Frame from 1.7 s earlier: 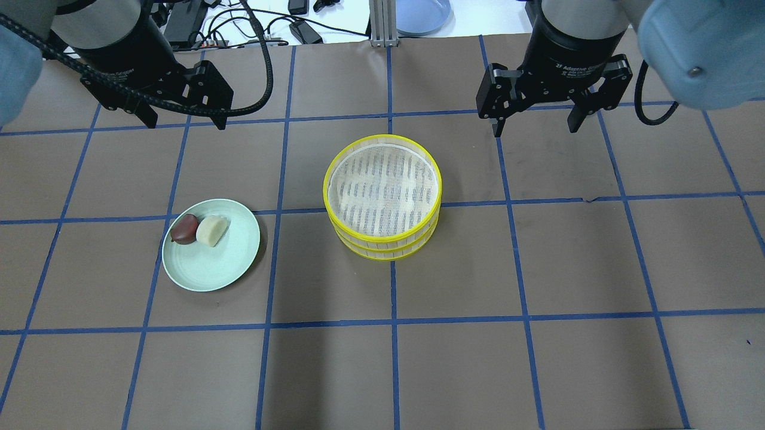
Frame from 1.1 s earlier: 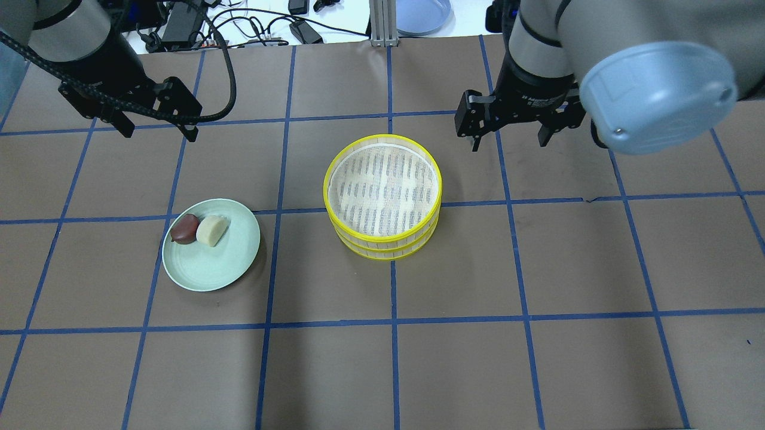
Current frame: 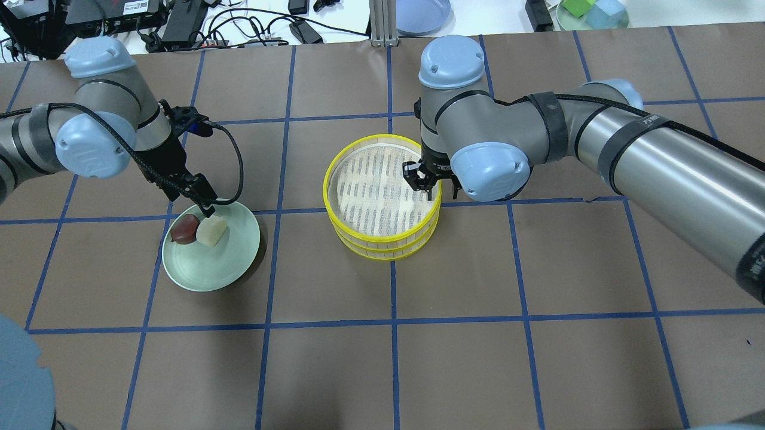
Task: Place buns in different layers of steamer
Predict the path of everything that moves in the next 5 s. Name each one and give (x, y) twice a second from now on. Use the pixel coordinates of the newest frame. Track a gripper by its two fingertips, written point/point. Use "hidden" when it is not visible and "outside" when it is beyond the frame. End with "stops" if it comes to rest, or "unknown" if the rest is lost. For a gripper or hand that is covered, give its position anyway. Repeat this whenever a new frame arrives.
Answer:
yellow-rimmed steamer tier: (382, 192) (430, 186) (477, 179) (525, 173) (533, 174) (535, 174) (534, 174) (532, 174) (496, 182) (444, 191) (394, 196)
white bun: (212, 231) (212, 231) (212, 231) (212, 231) (220, 196) (300, 164) (365, 181) (358, 194) (355, 198) hidden hidden
robot's left gripper: (177, 199)/(210, 213) (188, 210)/(219, 223) (200, 215)/(226, 224) (211, 221)/(219, 224) (222, 186)/(226, 186) (300, 148)/(302, 147) (365, 174)/(367, 173) (371, 185)/(389, 177) (309, 173)/(349, 165) (201, 172)/(241, 179) (173, 206)/(207, 221)
robot's right gripper: (427, 196)/(457, 194) (449, 184)/(453, 184) (524, 161)/(529, 161) (595, 157)/(600, 157) (601, 158)/(606, 157) (602, 158)/(608, 157) (601, 158)/(607, 158) (600, 159)/(605, 158) (574, 165)/(579, 165) (474, 182)/(479, 182) (443, 189)/(447, 189)

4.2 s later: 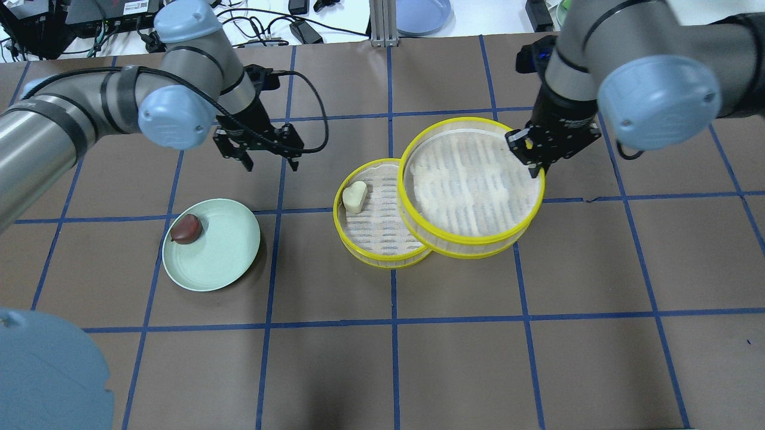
yellow-rimmed steamer tier: (471, 188) (421, 193) (387, 198) stops
brown bun: (184, 229) (184, 229) (184, 229) (185, 230) (192, 234) (204, 211) (246, 177) (338, 169) (371, 177) (354, 199) (358, 199)
robot's left gripper: (251, 169)/(292, 169) (183, 187)/(220, 198) (171, 214)/(203, 230) (177, 222)/(206, 237) (188, 231)/(198, 236) (197, 210)/(202, 212) (245, 172)/(249, 172) (334, 164)/(338, 162) (364, 174)/(375, 167) (344, 170)/(386, 147) (279, 161)/(326, 154)
robot's right gripper: (529, 174)/(534, 173) (447, 188)/(451, 188) (445, 189)/(449, 189) (446, 194)/(450, 193) (446, 198)/(451, 197) (431, 169)/(470, 164) (456, 157)/(527, 148) (505, 139)/(576, 126) (521, 132)/(592, 119) stops

